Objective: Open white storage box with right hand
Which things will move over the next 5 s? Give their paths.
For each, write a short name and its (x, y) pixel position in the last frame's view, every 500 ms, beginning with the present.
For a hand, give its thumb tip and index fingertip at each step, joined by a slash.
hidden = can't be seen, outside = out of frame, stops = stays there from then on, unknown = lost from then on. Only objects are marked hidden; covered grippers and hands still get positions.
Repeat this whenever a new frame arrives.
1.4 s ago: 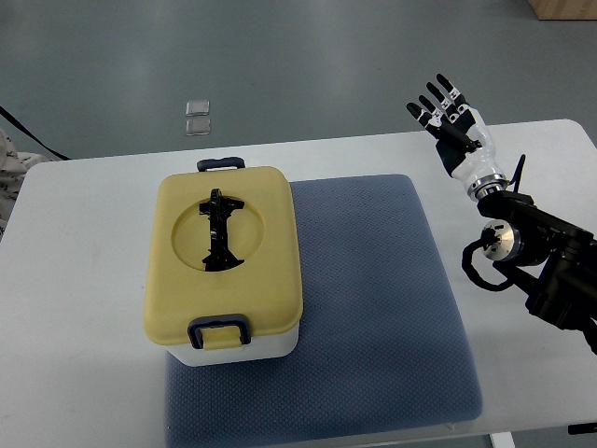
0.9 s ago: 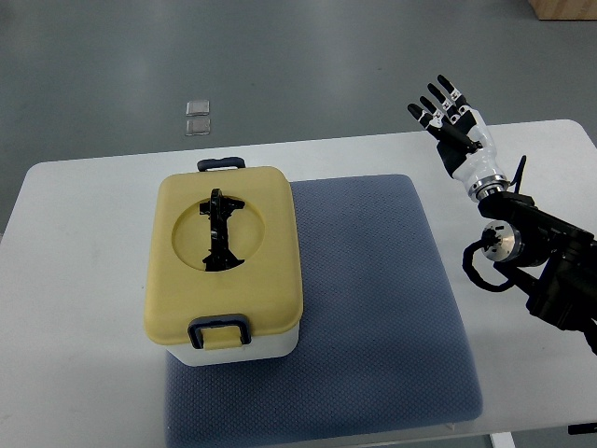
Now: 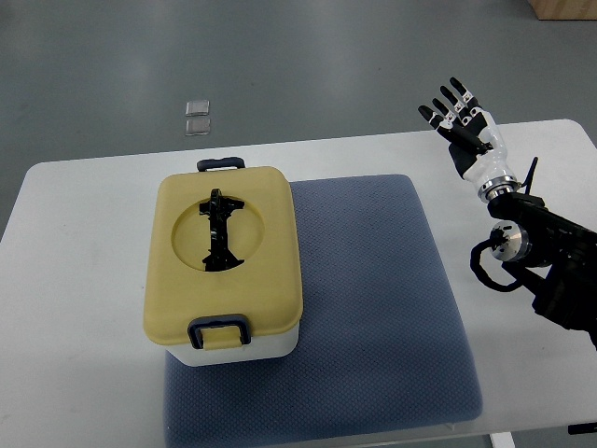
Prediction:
yellow box lid with black handle: (224, 253) (224, 253) (224, 253) (224, 253) (224, 253) (224, 253) (225, 253) (221, 238) (299, 139) (407, 139) (389, 198)
white and black robot hand: (489, 147)/(453, 80) (399, 113)/(384, 40) (316, 114)/(284, 42) (268, 188)/(176, 145) (254, 233)/(169, 226) (241, 234)/(191, 239) (233, 232)/(209, 244) (216, 212)/(187, 226) (307, 110)/(277, 112) (419, 113)/(393, 110) (402, 175)/(378, 168)

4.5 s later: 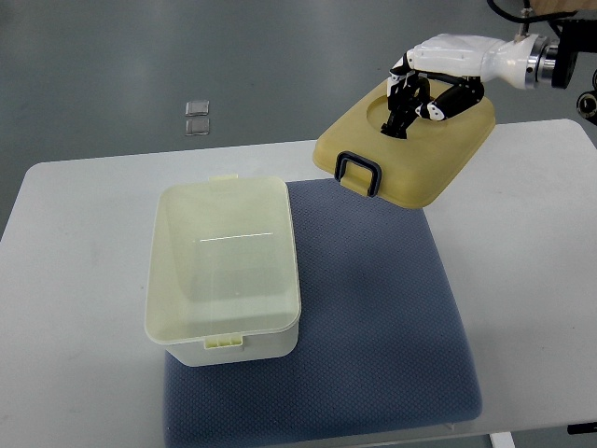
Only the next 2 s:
yellow box lid with black handle: (407, 139) (389, 198) (377, 231) (374, 238) (374, 238)
white and black robot hand: (419, 113)/(393, 109) (402, 175)/(378, 167) (390, 214)/(354, 189) (380, 182)/(348, 123) (454, 136)/(417, 67)

